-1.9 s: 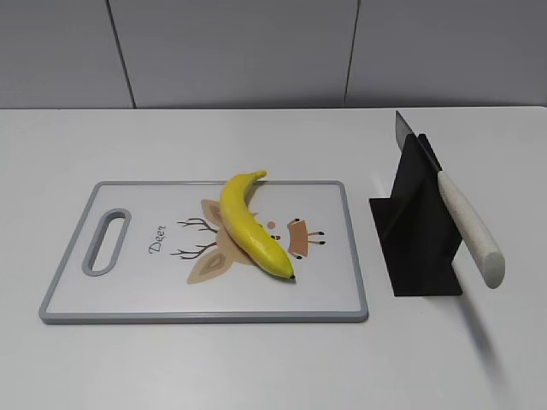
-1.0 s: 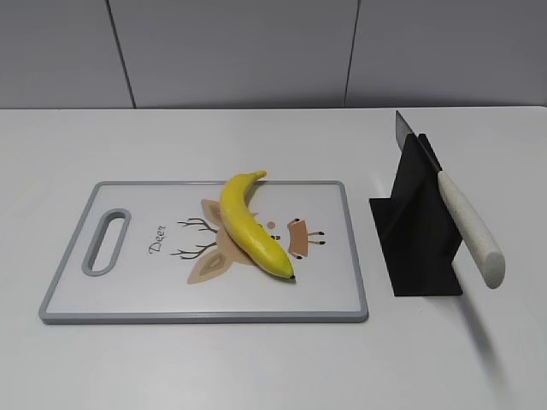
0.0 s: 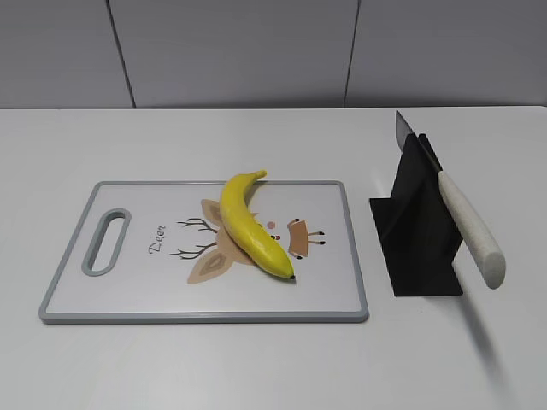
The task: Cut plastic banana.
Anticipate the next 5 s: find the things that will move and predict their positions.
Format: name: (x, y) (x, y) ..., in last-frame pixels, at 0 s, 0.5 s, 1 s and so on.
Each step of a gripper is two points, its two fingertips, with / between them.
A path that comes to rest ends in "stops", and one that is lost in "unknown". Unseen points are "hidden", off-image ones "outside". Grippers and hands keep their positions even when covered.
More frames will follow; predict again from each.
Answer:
white-handled knife: (444, 190) (444, 190) (444, 190) (444, 190) (444, 190) (450, 189) (442, 153) (430, 108) (388, 109) (327, 131) (295, 142)
robot's left gripper: outside outside outside outside outside outside outside outside outside outside (158, 91)/(156, 139)
robot's right gripper: outside outside (483, 213)/(538, 206) (453, 262)/(506, 254) (442, 263)/(482, 258) (456, 263)/(475, 261) (482, 225)/(502, 223) (492, 139)/(510, 133) (436, 136)/(443, 124) (395, 156)/(396, 143) (361, 155)/(360, 143)

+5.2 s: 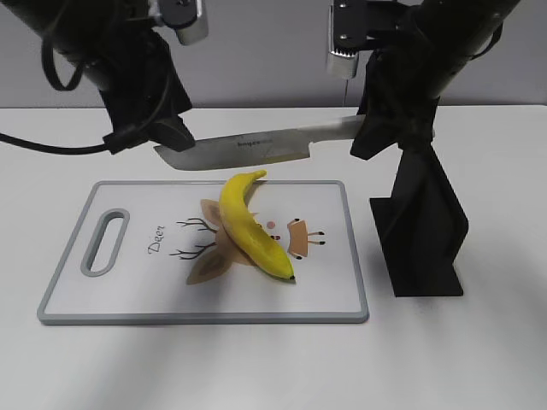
white-handled knife: (291, 143) (283, 147) (275, 151) (274, 151) (275, 157) (275, 163) (278, 173) (281, 193) (282, 178) (286, 157) (310, 139)
robot's left gripper: (188, 108)/(186, 151) (193, 146)/(192, 151) (190, 139)/(187, 166) (192, 158)/(188, 188) (190, 172)/(189, 177) (188, 174)/(188, 174) (197, 185)/(197, 185) (208, 210)/(208, 210) (204, 203)/(204, 203) (207, 154)/(207, 160) (208, 104)/(212, 150)
robot's right gripper: (356, 154)/(356, 143) (338, 165)/(337, 153) (333, 162)/(332, 151) (332, 162)/(331, 150) (333, 163)/(332, 151) (338, 176)/(337, 165) (343, 193)/(341, 182) (344, 225)/(343, 215) (344, 213)/(343, 202) (352, 170)/(350, 159) (366, 162)/(364, 151)

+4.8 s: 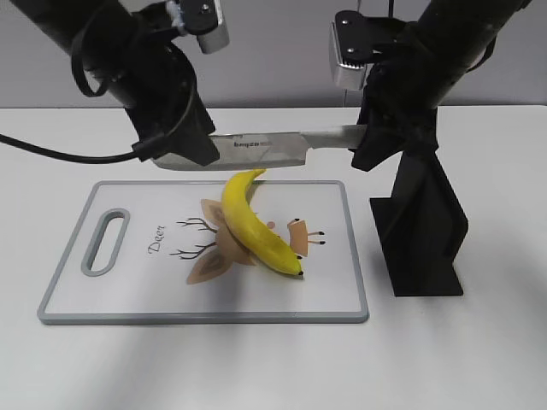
white-handled knife: (291, 147) (339, 127) (398, 86) (451, 83) (468, 154) (471, 136) (472, 137) (462, 165) (456, 178) (452, 188) (450, 190)
robot's left gripper: (211, 130)/(211, 163) (166, 55)/(189, 96) (30, 52)/(66, 82) outside outside outside stops
robot's right gripper: (358, 166)/(356, 155) (399, 142)/(401, 131) (437, 115)/(447, 107) (475, 113)/(493, 110) (480, 186)/(499, 186) (479, 171)/(498, 171) (480, 172)/(498, 173) (468, 198)/(486, 198) (463, 224)/(482, 226) (452, 239)/(470, 241) (433, 241)/(486, 243)

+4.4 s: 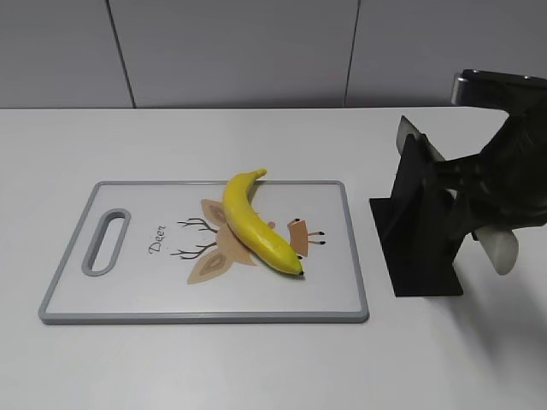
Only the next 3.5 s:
robot's right gripper: (455, 234)/(473, 235) (436, 243)/(481, 246) (458, 207)/(515, 203) outside outside outside outside outside

